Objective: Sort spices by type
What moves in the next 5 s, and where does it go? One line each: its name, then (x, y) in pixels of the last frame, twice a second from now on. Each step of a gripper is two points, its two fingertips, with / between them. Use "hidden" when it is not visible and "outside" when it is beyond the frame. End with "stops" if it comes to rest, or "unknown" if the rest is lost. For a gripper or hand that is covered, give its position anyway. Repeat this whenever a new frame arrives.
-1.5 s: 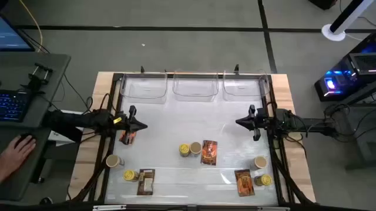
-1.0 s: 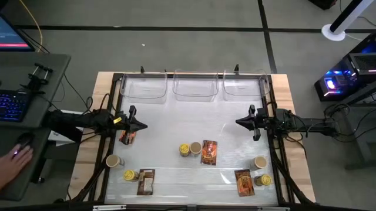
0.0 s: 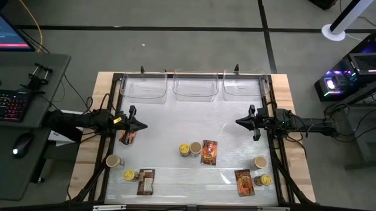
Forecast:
robot's right gripper: (236, 122)/(236, 122) (236, 122)/(236, 122) (236, 122)/(236, 122) (241, 108)/(241, 107) (248, 108)/(245, 104) (256, 143)/(261, 136) (259, 161)/(269, 154) (261, 161)/(272, 155) (254, 169)/(264, 163) (253, 168)/(265, 160) (249, 166)/(261, 159)

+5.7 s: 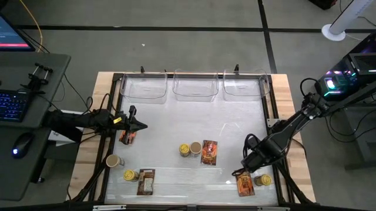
spice jar with tan lid: hidden hidden hidden hidden (233, 105) (257, 73) (254, 75) (252, 78) stops
robot's right gripper: (254, 165)/(267, 157) (255, 166)/(267, 158) (253, 167)/(264, 159) (246, 159)/(255, 152) (237, 91)/(248, 89) (249, 75)/(259, 74) (247, 79)/(256, 78) (244, 79)/(257, 78) (245, 72)/(259, 71) (233, 69)/(245, 68) (241, 75)/(242, 75)

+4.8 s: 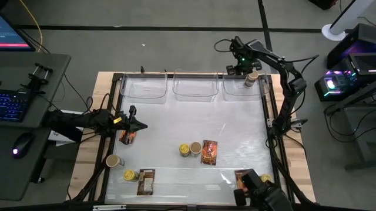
robot's right gripper: (240, 76)/(242, 76) (244, 74)/(244, 74) (248, 75)/(248, 75) (253, 75)/(253, 75) (239, 70)/(239, 70) (188, 109)/(188, 109) (184, 129)/(186, 123) (195, 144)/(195, 130) (194, 157)/(194, 143) stops

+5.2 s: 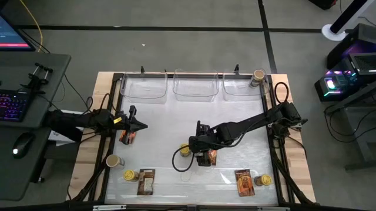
robot's right gripper: (196, 157)/(196, 141) (192, 154)/(195, 139) (194, 158)/(195, 143) (194, 155)/(194, 143) (202, 138)/(203, 126) (230, 91)/(240, 84) (238, 76)/(249, 77) (241, 74)/(251, 75) (240, 77)/(250, 77) (241, 75)/(252, 76) (240, 74)/(253, 75)

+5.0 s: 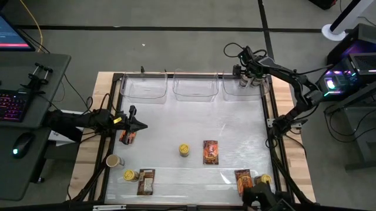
robot's left gripper: (147, 127)/(147, 127) (147, 127)/(147, 127) (147, 127)/(147, 127) (147, 127)/(147, 127) (147, 127)/(147, 127) (147, 125)/(147, 126) (141, 104)/(141, 104) (132, 107)/(132, 107) (137, 109)/(134, 118) (128, 114)/(128, 128) (110, 142)/(113, 155)
robot's right gripper: (240, 74)/(253, 75) (242, 68)/(256, 70) (216, 73)/(228, 73) (205, 128)/(212, 121) (207, 140)/(218, 136) (205, 137)/(214, 129) (213, 135)/(221, 123) (211, 128)/(220, 118) stops

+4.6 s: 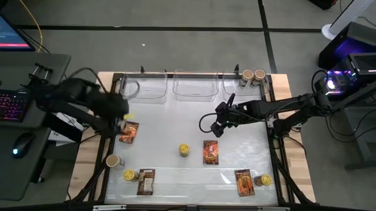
spice jar with tan lid: (115, 161) hidden hidden hidden hidden hidden (146, 132) (190, 110) (210, 106) (218, 106) (218, 116)
robot's left gripper: (126, 122)/(125, 135) (108, 147)/(114, 159) (107, 154)/(115, 166) (109, 155)/(116, 167) (110, 156)/(117, 168) (108, 153)/(113, 161) (134, 125)/(137, 133) (188, 98)/(191, 107) (210, 88)/(213, 97) (211, 100)/(213, 109) (210, 111)/(211, 120)
robot's right gripper: (211, 127)/(220, 117) (211, 127)/(220, 117) (211, 126)/(220, 116) (211, 125)/(220, 115) (211, 125)/(220, 115) (211, 125)/(220, 115) (206, 112)/(214, 104) (219, 81)/(229, 76) (221, 71)/(233, 65) (226, 103)/(236, 96) (234, 119)/(235, 119)

